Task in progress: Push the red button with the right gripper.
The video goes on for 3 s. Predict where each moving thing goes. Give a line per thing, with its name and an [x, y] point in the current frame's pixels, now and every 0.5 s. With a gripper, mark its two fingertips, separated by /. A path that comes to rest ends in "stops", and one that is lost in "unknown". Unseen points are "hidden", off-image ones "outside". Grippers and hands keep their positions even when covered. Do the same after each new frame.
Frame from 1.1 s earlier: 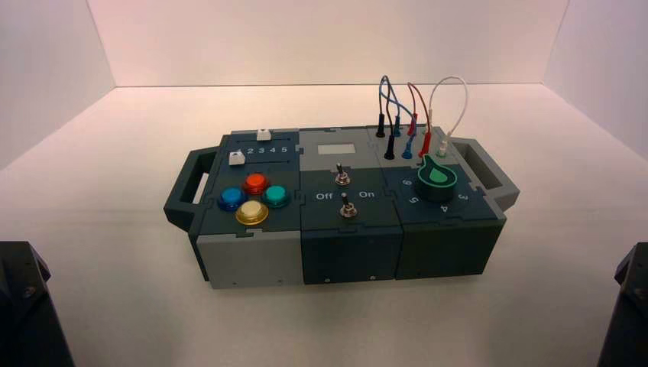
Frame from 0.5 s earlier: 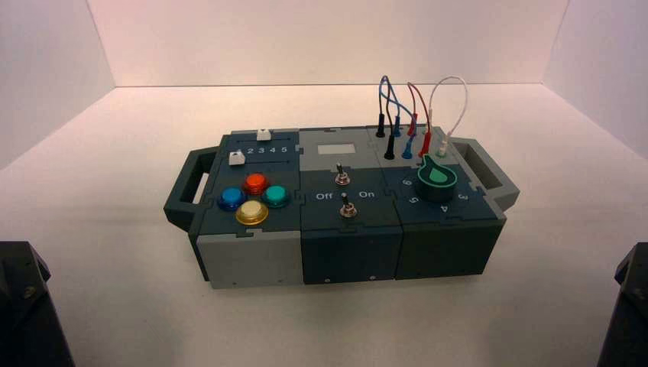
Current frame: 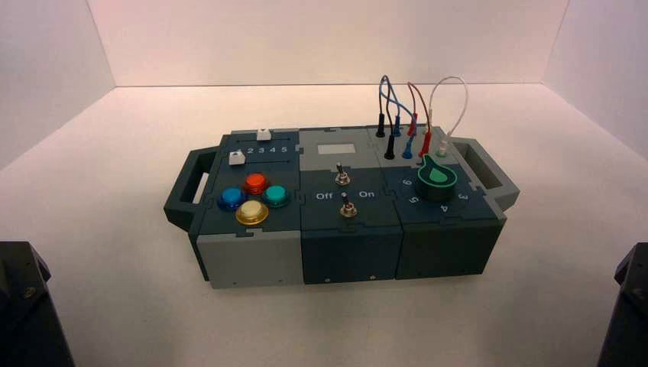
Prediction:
robot's left gripper: outside [156, 76]/[156, 76] [161, 77]/[161, 77] [161, 84]/[161, 84] [160, 87]/[160, 87] stops
robot's right gripper: outside outside [341, 74]/[341, 74] [290, 123]/[290, 123] [261, 172]/[262, 172] [252, 184]/[252, 184] [248, 184]/[249, 184]

